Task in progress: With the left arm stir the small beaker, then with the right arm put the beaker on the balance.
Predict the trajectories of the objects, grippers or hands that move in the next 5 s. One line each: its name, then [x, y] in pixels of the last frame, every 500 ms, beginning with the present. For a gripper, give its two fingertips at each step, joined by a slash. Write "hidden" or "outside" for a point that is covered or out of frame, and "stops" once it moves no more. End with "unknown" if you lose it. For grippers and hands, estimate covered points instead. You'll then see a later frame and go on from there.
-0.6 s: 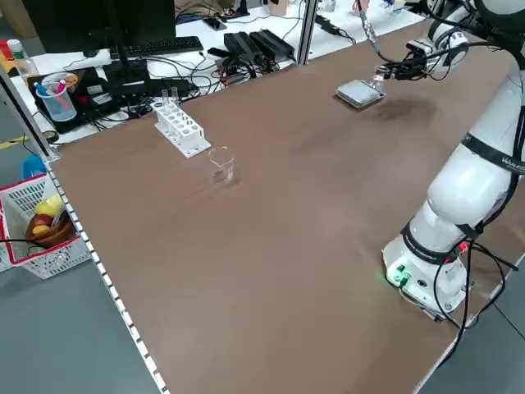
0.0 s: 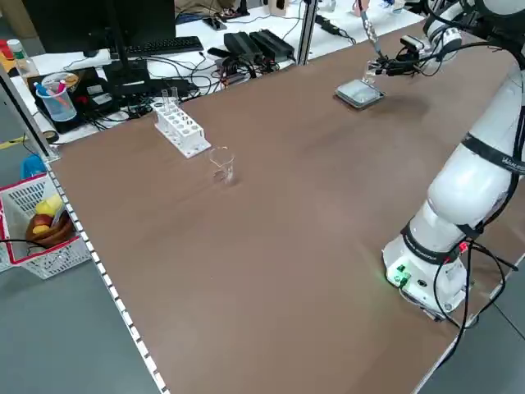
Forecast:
black robot gripper: [368, 64]/[373, 71] [366, 67]/[371, 75] [363, 70]/[369, 78] [362, 72]/[369, 80] [363, 72]/[371, 81] [363, 72]/[374, 82] [370, 68]/[381, 77] [378, 60]/[389, 68] [385, 46]/[396, 53] [389, 25]/[399, 33] [392, 10]/[401, 18]

